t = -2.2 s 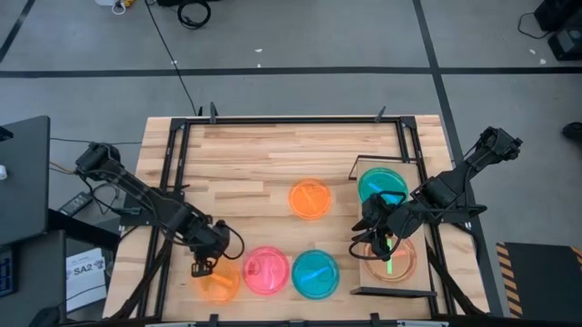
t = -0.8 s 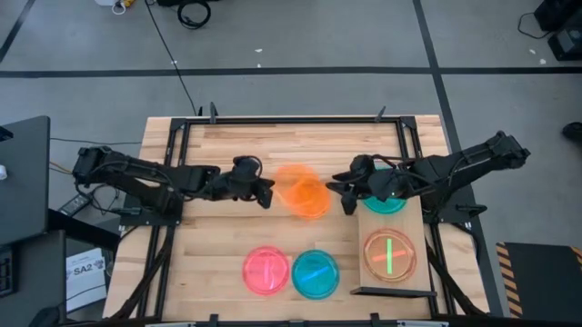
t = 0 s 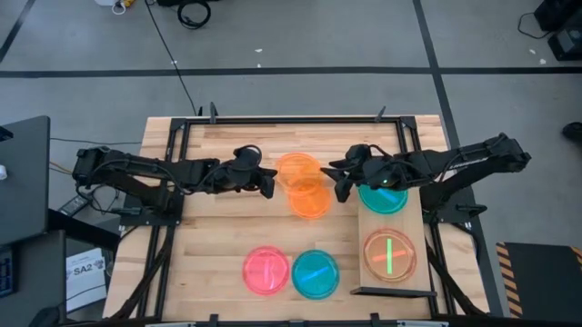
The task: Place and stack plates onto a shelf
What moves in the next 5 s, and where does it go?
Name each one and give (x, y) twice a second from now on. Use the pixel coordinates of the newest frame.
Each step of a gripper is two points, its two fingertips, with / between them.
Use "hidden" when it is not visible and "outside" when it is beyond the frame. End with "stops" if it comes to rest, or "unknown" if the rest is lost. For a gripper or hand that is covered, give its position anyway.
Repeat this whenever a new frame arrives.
orange translucent plate: (298, 174) (298, 174) (298, 174) (298, 175) (300, 177) (322, 177) (360, 186) (378, 187) stops
robot's right gripper: (325, 170)/(330, 164) (316, 177)/(320, 171) (319, 173)/(322, 168) (320, 170)/(321, 170) (320, 170)/(320, 170) (342, 167)/(342, 166) (382, 176)/(382, 176) (399, 176)/(399, 176) (403, 177)/(403, 176) (401, 174)/(404, 172) (400, 175)/(406, 171)

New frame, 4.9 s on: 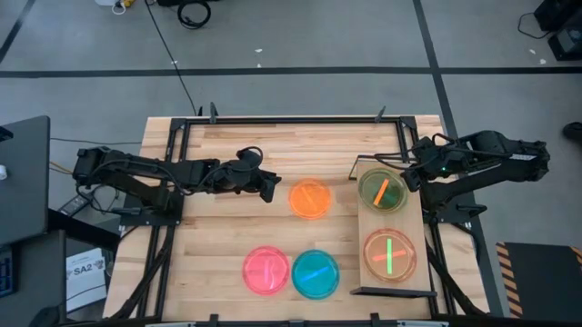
robot's left gripper: (276, 175)/(281, 178) (276, 175)/(281, 178) (278, 184)/(283, 187) (279, 191)/(284, 194) (283, 190)/(288, 193) (285, 190)/(290, 193) (289, 192)/(295, 195) (291, 194)/(292, 194) (292, 193)/(292, 194) (294, 188)/(294, 188) (296, 177)/(296, 177)
robot's right gripper: (400, 175)/(405, 171) (398, 175)/(404, 171) (391, 174)/(396, 170) (391, 174)/(396, 170) (391, 174)/(396, 170) (391, 174)/(396, 170) (391, 174)/(396, 170) (391, 174)/(396, 170) (391, 174)/(396, 170) (391, 174)/(396, 170) (384, 174)/(389, 170)

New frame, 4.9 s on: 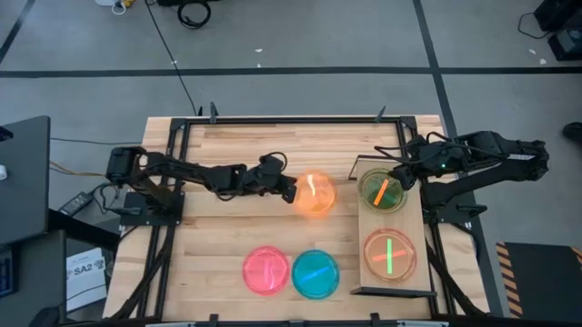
orange translucent plate: (313, 193) (318, 183) (318, 184) (318, 184) (318, 184) (318, 184) (318, 185) (320, 177) (325, 166) (346, 193) (371, 230)
robot's right gripper: (388, 174)/(393, 170) (362, 175)/(366, 170) (345, 183)/(350, 177) (338, 184)/(344, 179) (341, 182)/(342, 181) (341, 182)/(341, 181) (341, 181)/(341, 181) (342, 170)/(342, 170) (347, 160)/(347, 160) (360, 172)/(360, 172) (386, 211)/(386, 211)

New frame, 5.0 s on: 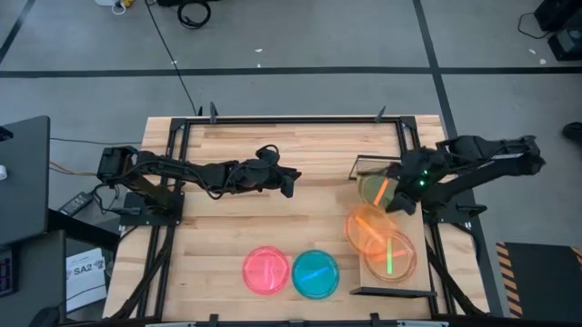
orange translucent plate: (371, 230) (388, 256) stops
robot's left gripper: (296, 170)/(301, 173) (296, 170)/(301, 173) (296, 170)/(301, 173) (296, 170)/(301, 173) (296, 170)/(301, 173) (293, 182)/(297, 186) (289, 219)/(290, 226) (259, 238)/(262, 244) (248, 244)/(252, 250) (245, 252)/(250, 257) (246, 254)/(250, 259)
robot's right gripper: (386, 211)/(386, 211) (400, 236)/(400, 236) (404, 231)/(404, 230) (403, 231)/(403, 230) (400, 231)/(401, 225) stops

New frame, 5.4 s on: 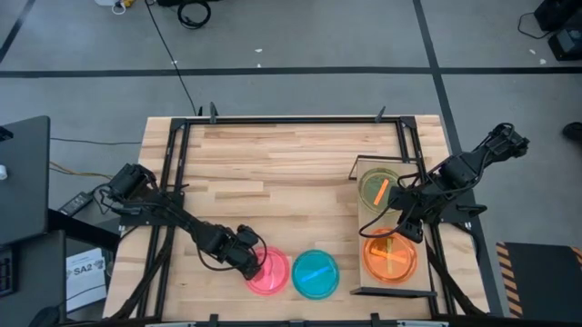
pink translucent plate: (266, 271) (263, 272) (265, 270) (275, 246) (289, 196) (297, 165) (298, 160) (298, 161) (297, 162) (297, 161) (311, 153)
robot's left gripper: (247, 255)/(250, 260) (248, 258)/(248, 258) (250, 254)/(250, 255) (260, 233)/(260, 233) (270, 183)/(270, 183) (276, 153)/(277, 153) (277, 156)/(277, 157) (277, 157)/(277, 157) (277, 157)/(277, 157) (276, 156)/(279, 158) (275, 156)/(281, 160)
robot's right gripper: (398, 233)/(400, 225) (398, 233)/(399, 225) (390, 234)/(391, 227) (353, 206)/(354, 199) (340, 164)/(344, 157) (320, 154)/(326, 147) (314, 150)/(320, 143) (314, 149)/(315, 148) (314, 149)/(314, 149) (314, 150)/(314, 150) (328, 143)/(328, 143)

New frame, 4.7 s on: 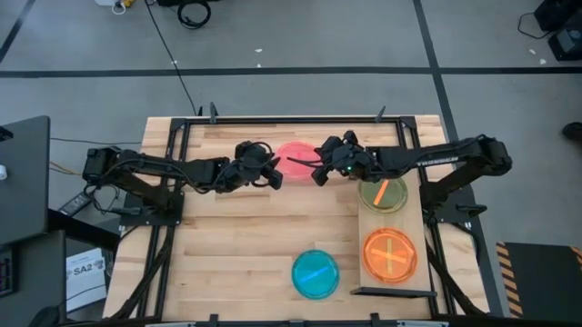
pink translucent plate: (296, 161) (322, 158) (352, 198) (378, 248) (388, 254) stops
robot's left gripper: (275, 155)/(280, 159) (275, 156)/(281, 160) (275, 156)/(281, 160) (275, 156)/(281, 160) (275, 156)/(281, 160) (275, 156)/(281, 160) (275, 156)/(281, 160) (275, 156)/(281, 160) (283, 175)/(288, 180) (286, 215)/(290, 220) (291, 242)/(294, 247)
robot's right gripper: (316, 149)/(316, 149) (342, 139)/(342, 139) (366, 179)/(366, 179) (386, 229)/(386, 229) (399, 237)/(400, 237) (399, 234)/(399, 233) (399, 235)/(399, 232) (396, 234)/(397, 228) stops

